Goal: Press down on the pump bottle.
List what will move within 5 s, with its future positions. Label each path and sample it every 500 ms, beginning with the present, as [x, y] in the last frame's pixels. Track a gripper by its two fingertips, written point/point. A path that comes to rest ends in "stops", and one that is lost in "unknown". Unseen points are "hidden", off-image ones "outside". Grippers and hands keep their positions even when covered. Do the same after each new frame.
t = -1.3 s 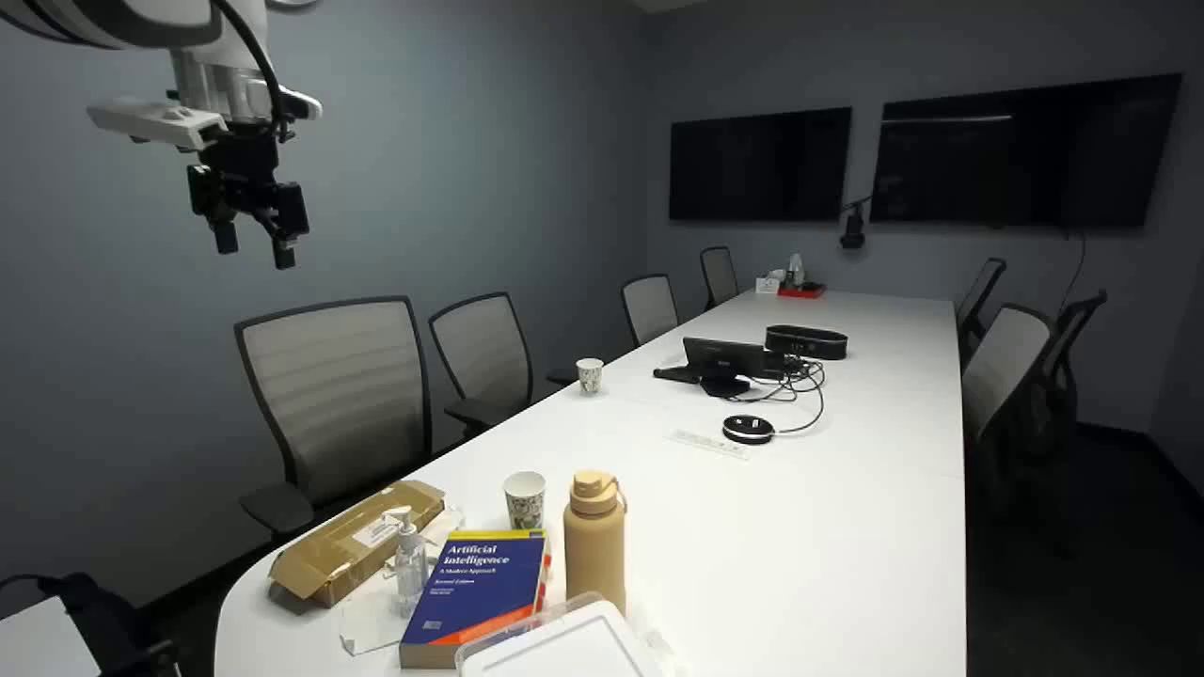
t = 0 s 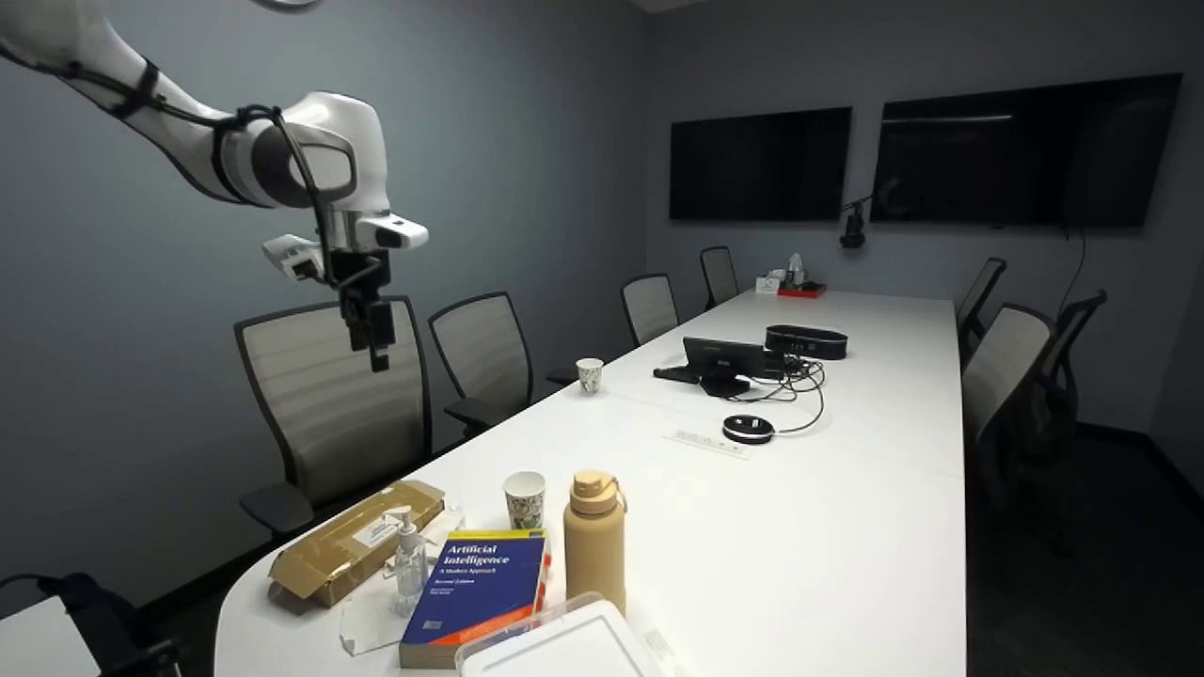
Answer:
gripper: [382, 367]/[361, 348] [419, 421]/[404, 398] [421, 458]/[413, 440] [408, 472]/[407, 468] [407, 489]/[406, 489] [405, 504]/[405, 503] stops

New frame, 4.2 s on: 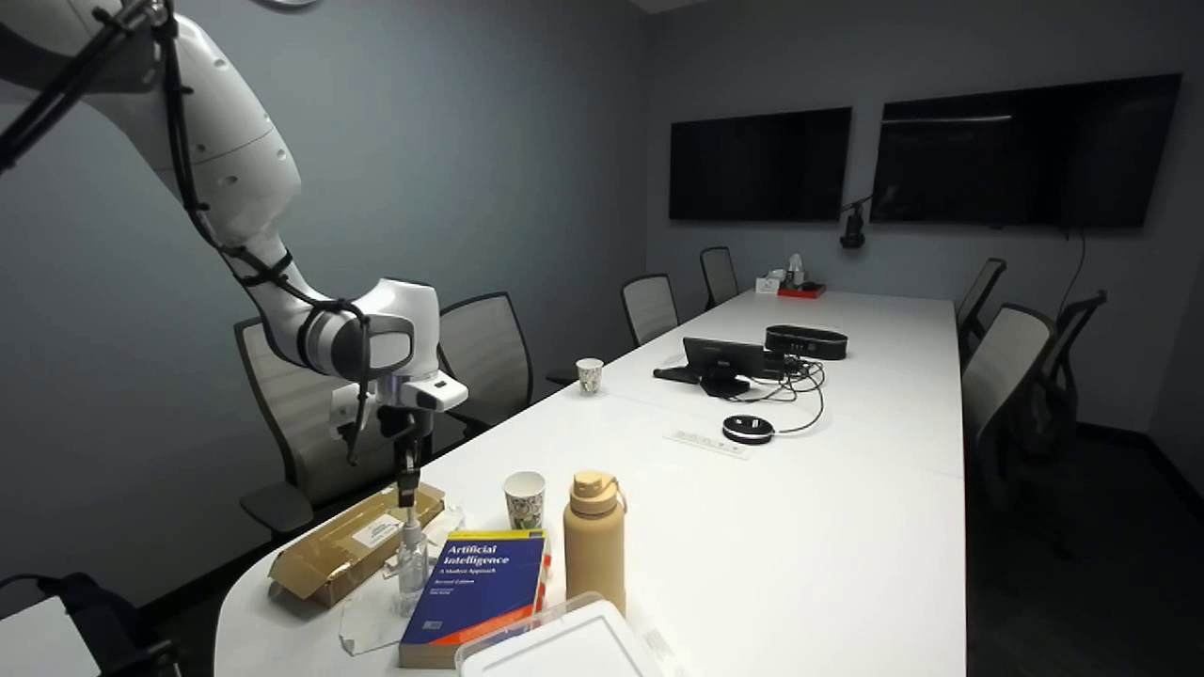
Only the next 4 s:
gripper: [408, 504]/[408, 504] [407, 506]/[407, 506] [402, 514]/[402, 513] [404, 515]/[404, 515] [404, 516]/[404, 516] [406, 511]/[406, 511] [410, 493]/[410, 493] [407, 426]/[405, 422] [392, 379]/[382, 366]

